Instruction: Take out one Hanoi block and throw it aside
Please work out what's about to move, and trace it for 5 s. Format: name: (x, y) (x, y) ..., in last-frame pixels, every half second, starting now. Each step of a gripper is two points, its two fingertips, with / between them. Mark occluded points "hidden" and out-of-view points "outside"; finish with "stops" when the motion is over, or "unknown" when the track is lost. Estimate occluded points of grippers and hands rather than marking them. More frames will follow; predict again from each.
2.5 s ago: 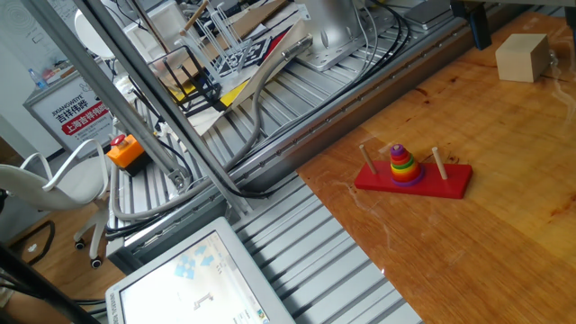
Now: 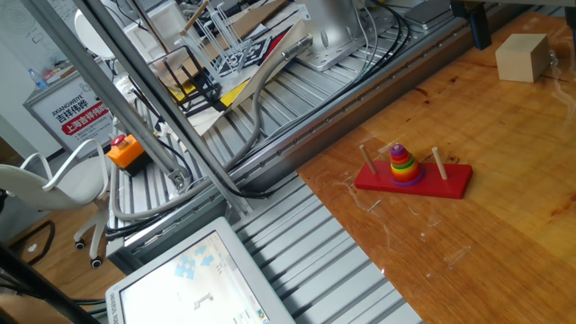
robot gripper: (483, 46)/(574, 50) (483, 46)/(574, 50) (483, 46)/(574, 50) (492, 44)/(574, 53) (518, 41)/(574, 58) (534, 42)/(566, 56) (542, 42)/(558, 50) (541, 41)/(551, 46) (521, 50)/(531, 54) (500, 54)/(536, 63) (488, 52)/(527, 61)

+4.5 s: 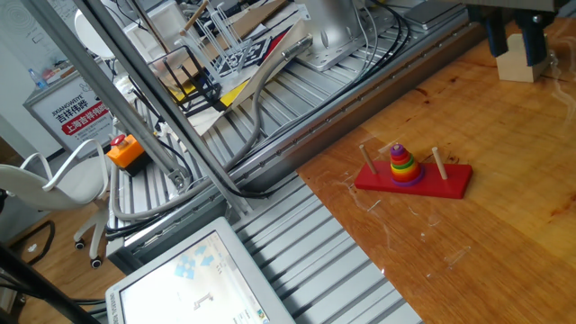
robot gripper: (500, 54)/(536, 63) (488, 52)/(527, 61) (490, 48)/(529, 56) (508, 43)/(550, 48) (515, 35)/(559, 40) (517, 32)/(562, 37) (517, 30)/(562, 36) (508, 36)/(550, 44) (495, 42)/(531, 53) (494, 46)/(518, 54) (489, 45)/(506, 52)

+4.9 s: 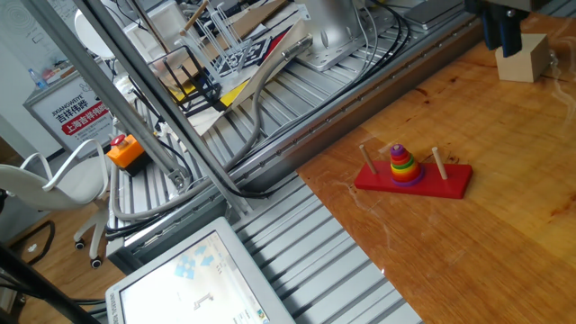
robot gripper: (494, 47)/(512, 54) (470, 40)/(483, 44) (423, 21)/(435, 24) (396, 35)/(407, 39) (368, 49)/(379, 54) (358, 60)/(368, 65) (358, 69)/(369, 74) (359, 70)/(370, 75) (359, 69)/(370, 74) (355, 72)/(363, 78) (350, 72)/(358, 78)

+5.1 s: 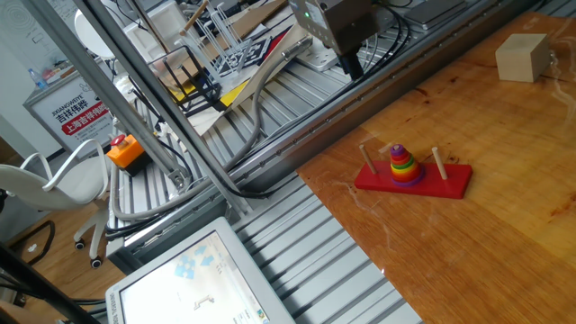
robot gripper: (349, 72)/(357, 78) (339, 69)/(349, 74) (345, 72)/(358, 75) (349, 77)/(363, 79) (352, 85)/(367, 87) (352, 91)/(366, 94) (354, 90)/(368, 92) (363, 84)/(377, 86) (369, 83)/(383, 85) (373, 84)/(387, 86) (378, 86)/(392, 89)

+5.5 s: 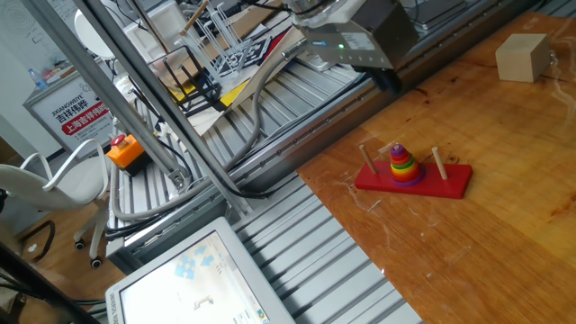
robot gripper: (383, 88)/(396, 92) (378, 99)/(390, 103) (371, 113)/(383, 117) (368, 123)/(380, 127) (373, 130)/(385, 134) (378, 132)/(390, 137) (382, 134)/(395, 139) (384, 136)/(399, 141) (383, 138)/(402, 144) (383, 140)/(405, 147) (383, 142)/(406, 150)

